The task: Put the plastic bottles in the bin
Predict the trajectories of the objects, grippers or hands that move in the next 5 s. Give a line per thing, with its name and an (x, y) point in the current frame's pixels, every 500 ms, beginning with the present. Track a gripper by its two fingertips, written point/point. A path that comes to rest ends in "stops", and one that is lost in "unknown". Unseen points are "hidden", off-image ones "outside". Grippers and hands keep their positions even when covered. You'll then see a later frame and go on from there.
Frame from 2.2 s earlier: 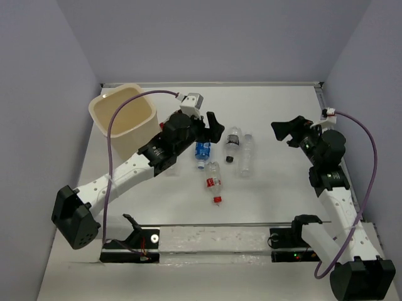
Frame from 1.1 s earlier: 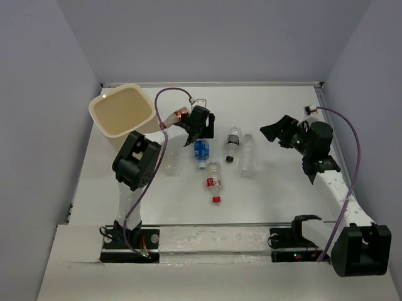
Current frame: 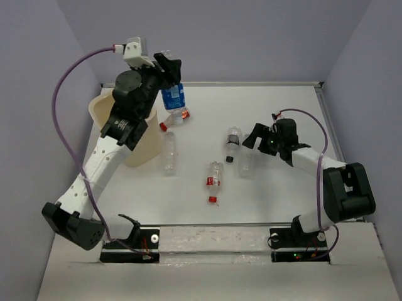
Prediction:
beige bin: (126, 124) (126, 124) (126, 124) (126, 124) (126, 124) (126, 124) (126, 121) (127, 115) stops
blue-label bottle: (172, 88) (127, 98) (130, 117) hidden hidden hidden hidden hidden hidden hidden hidden
clear bottle with white cap: (247, 156) (249, 155) (253, 147) (226, 114) (162, 86) (124, 97) (134, 113) (135, 110) stops
clear bottle with white cap: (170, 154) (170, 154) (170, 154) (170, 154) (170, 154) (170, 154) (170, 154) (172, 153) (172, 136) (146, 96) (119, 82)
black-label bottle with black cap: (232, 144) (232, 144) (232, 144) (232, 144) (232, 144) (232, 144) (232, 144) (232, 144) (234, 143) (239, 134) (221, 109)
robot's left gripper: (164, 63)/(179, 61) (92, 67)/(106, 58) (97, 89)/(119, 77) (132, 113)/(154, 109) (161, 173)/(175, 166) (155, 167)/(169, 157) (159, 166)/(176, 158) (167, 159)/(183, 154) (177, 158)/(189, 155) (146, 94)/(160, 88) (114, 96)/(135, 83)
robot's right gripper: (242, 143)/(257, 148) (244, 147)/(254, 150) (251, 139)/(261, 142) (228, 111)/(238, 110) (148, 64)/(158, 59) (118, 97)/(129, 89) (148, 104)/(164, 91) (227, 123)/(245, 122) (227, 137)/(243, 139) (235, 132)/(243, 134) (226, 106)/(234, 106)

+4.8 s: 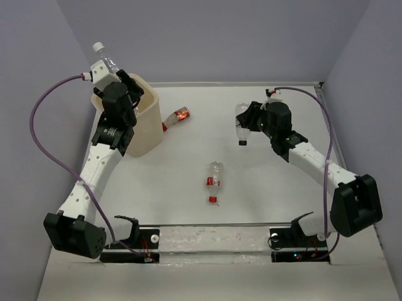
clear bottle with white cap: (114, 71) (127, 97) (135, 113) hidden hidden hidden hidden hidden hidden hidden hidden
black-label bottle with black cap: (242, 124) (191, 89) (141, 68) (115, 95) (123, 100) stops
small red-capped bottle with orange-red label: (175, 118) (175, 118) (175, 118) (175, 118) (175, 118) hidden hidden hidden (181, 116) (180, 109) (137, 88)
red-label cola bottle: (215, 181) (215, 181) (215, 181) (215, 181) (215, 181) (215, 181) (215, 181) (215, 181) (215, 181) (217, 175) (221, 160)
robot's left gripper: (119, 88)/(133, 79) (108, 92)/(130, 80) (104, 125)/(126, 116) (113, 118)/(136, 114) (181, 95)/(205, 98) (191, 103)/(210, 111) (173, 109)/(190, 117) (171, 112)/(186, 119) (173, 113)/(182, 117) (188, 97)/(199, 99) (116, 56)/(130, 52)
robot's right gripper: (238, 116)/(247, 117) (187, 89)/(196, 86) (132, 63)/(142, 58) (117, 102)/(133, 88) (227, 108)/(232, 108) (241, 150)/(254, 152) (237, 157)/(250, 158) (232, 167)/(247, 168) (212, 174)/(227, 172) (213, 171)/(219, 171) (219, 158)/(226, 157)

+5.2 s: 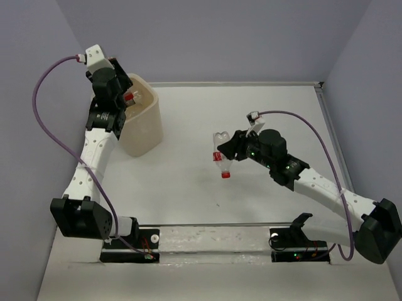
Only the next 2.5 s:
small red-capped bottle with orange-red label: (121, 80) (128, 94) (141, 102) (141, 103) hidden (141, 103)
red-label cola bottle: (222, 154) (190, 101) (143, 77) (116, 95) (107, 103) (107, 103)
robot's left gripper: (109, 78)/(121, 72) (100, 90)/(123, 79) (97, 127)/(120, 119) (92, 135)/(114, 125) (104, 124)/(127, 118) (151, 123)/(168, 127)
robot's right gripper: (217, 147)/(224, 145) (188, 97)/(196, 94) (137, 61)/(146, 57) (109, 109)/(124, 95) (178, 100)/(178, 100) (242, 159)/(260, 155)

